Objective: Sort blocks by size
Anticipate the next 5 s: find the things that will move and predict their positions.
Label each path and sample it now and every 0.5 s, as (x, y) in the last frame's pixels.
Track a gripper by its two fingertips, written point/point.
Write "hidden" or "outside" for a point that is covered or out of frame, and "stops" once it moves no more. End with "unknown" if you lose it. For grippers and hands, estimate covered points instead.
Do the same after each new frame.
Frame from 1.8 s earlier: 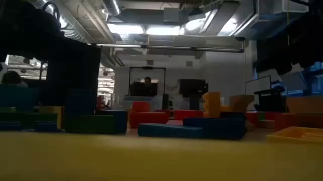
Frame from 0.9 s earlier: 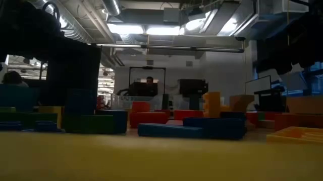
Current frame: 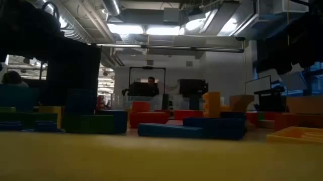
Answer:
dark rectangular block: hidden hidden hidden hidden hidden hidden hidden hidden hidden (114, 85) (119, 92)
robot's left gripper: (84, 55)/(73, 49) (86, 45)/(76, 36) (96, 29)/(94, 21) (105, 54)/(108, 52) (88, 87)/(87, 89) (79, 104)/(75, 108) (79, 111)/(76, 115) (77, 112)/(75, 114) (81, 98)/(79, 99) (113, 88)/(113, 89) (131, 80)/(132, 82)
robot's right gripper: (268, 60)/(261, 66) (264, 62)/(258, 66) (256, 49)/(253, 54) (254, 49)/(253, 55) (254, 50)/(253, 55) (255, 56)/(253, 61) stops

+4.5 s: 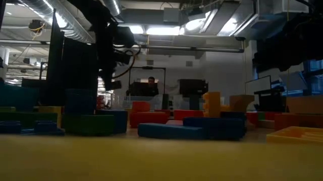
dark rectangular block: (114, 85) (119, 92) (124, 99) (128, 105) stops
dark blue block: (194, 104) (194, 104) (194, 104) (194, 104) (194, 104) (194, 104) (194, 104) (194, 104) (194, 104) (194, 102) (193, 97)
robot's left gripper: (113, 88)/(113, 89) (131, 80)/(132, 82) stops
robot's right gripper: (255, 56)/(253, 61) (255, 56)/(253, 61) (255, 55)/(253, 59) (249, 36)/(248, 42) (230, 48)/(230, 52) (203, 62)/(207, 64) (197, 85)/(202, 86) (194, 95)/(198, 96) (192, 99)/(196, 99) (194, 99)/(195, 99) (180, 78)/(181, 78)

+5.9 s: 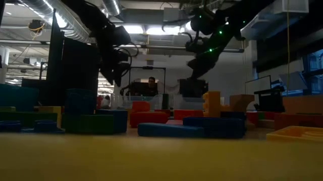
dark blue block: (191, 86) (199, 93) (201, 95) (201, 95) (201, 95) (201, 95) (201, 95) (201, 95) hidden hidden hidden
robot's left gripper: (111, 85)/(117, 86) (95, 89)/(100, 91) (82, 95)/(88, 98) (77, 100)/(83, 103) (79, 102)/(86, 105) (84, 101)/(90, 103) (84, 98)/(89, 100) (78, 110)/(82, 112) (78, 110)/(80, 111) (90, 95)/(93, 95) (125, 84)/(127, 82)
robot's right gripper: (193, 79)/(194, 78) (198, 84)/(200, 83) (199, 86)/(202, 83) (197, 86)/(200, 84) (196, 86)/(200, 84) (196, 86)/(200, 84) (196, 86)/(200, 84) (195, 86)/(199, 84) (195, 86)/(199, 84) (189, 71)/(193, 71) (183, 64)/(180, 63)

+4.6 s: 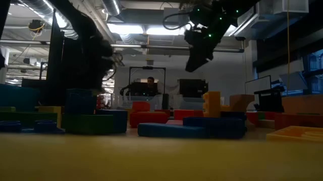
light green block: (97, 92) (118, 87) (133, 84) (134, 89) (134, 93) (134, 94) (134, 95) (134, 95) hidden hidden hidden
dark green block: (165, 103) (165, 103) (165, 103) (165, 103) (165, 103) (164, 103) (164, 103) (166, 101) (171, 91) (182, 84) (200, 88)
robot's left gripper: (100, 90)/(103, 89) (129, 82)/(132, 81) (132, 85)/(134, 85) (131, 91)/(134, 91) (131, 90)/(136, 90) (131, 90)/(136, 90) (131, 90)/(136, 90) (132, 90)/(136, 90) (133, 84)/(137, 83) (122, 69)/(126, 67) (99, 72)/(104, 69)
robot's right gripper: (186, 68)/(189, 70) (182, 66)/(177, 64) (175, 85)/(167, 80) (173, 84)/(164, 77) (173, 86)/(163, 79) (169, 96)/(159, 87) (170, 100)/(160, 92) (168, 102)/(163, 99) (174, 93)/(171, 90) (189, 77)/(187, 75) (203, 85)/(200, 82)

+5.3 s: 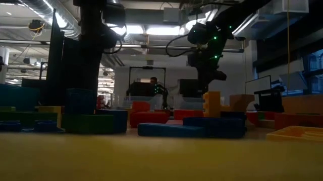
yellow wooden block: (50, 117) (50, 117) (50, 117) (50, 117) (51, 117) (68, 114) (61, 74) (18, 57) hidden hidden hidden
robot's left gripper: (88, 71)/(95, 69) (63, 82)/(75, 83) (55, 101)/(68, 101) (49, 112)/(63, 112) (58, 118)/(63, 118) (81, 109)/(82, 108) (69, 72)/(69, 71) (0, 59)/(1, 58) outside (53, 67)/(54, 61) (71, 67)/(71, 64)
robot's right gripper: (201, 87)/(199, 84) (203, 86)/(201, 83) (205, 85)/(203, 82) (208, 66)/(207, 63) (207, 32)/(207, 32) (230, 25)/(228, 27) (253, 5)/(247, 11) outside/(252, 6) (253, 24)/(243, 33) (253, 58)/(238, 67) (252, 81)/(235, 83)

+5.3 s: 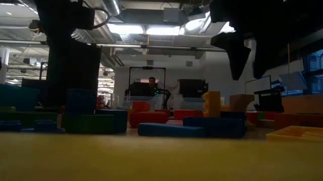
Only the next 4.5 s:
orange arch block: (241, 112) (241, 112) (241, 112) (241, 112) (241, 112) (244, 107) (259, 89) (288, 76) (308, 73) (298, 75)
robot's left gripper: (72, 67)/(72, 63) (76, 66)/(75, 62) (76, 66)/(75, 62) (77, 66)/(75, 62) (77, 65)/(75, 62) (78, 65)/(76, 62) (79, 65)/(77, 61) (83, 64)/(82, 60) (101, 58)/(100, 54) (106, 58)/(105, 56)
robot's right gripper: (253, 79)/(234, 80) (249, 86)/(230, 86) (244, 87)/(229, 86) (246, 94)/(232, 91) (249, 104)/(234, 101) (247, 104)/(238, 102) (265, 69)/(255, 69) (296, 61)/(286, 61) (321, 67)/(312, 67) (302, 68)/(297, 69)

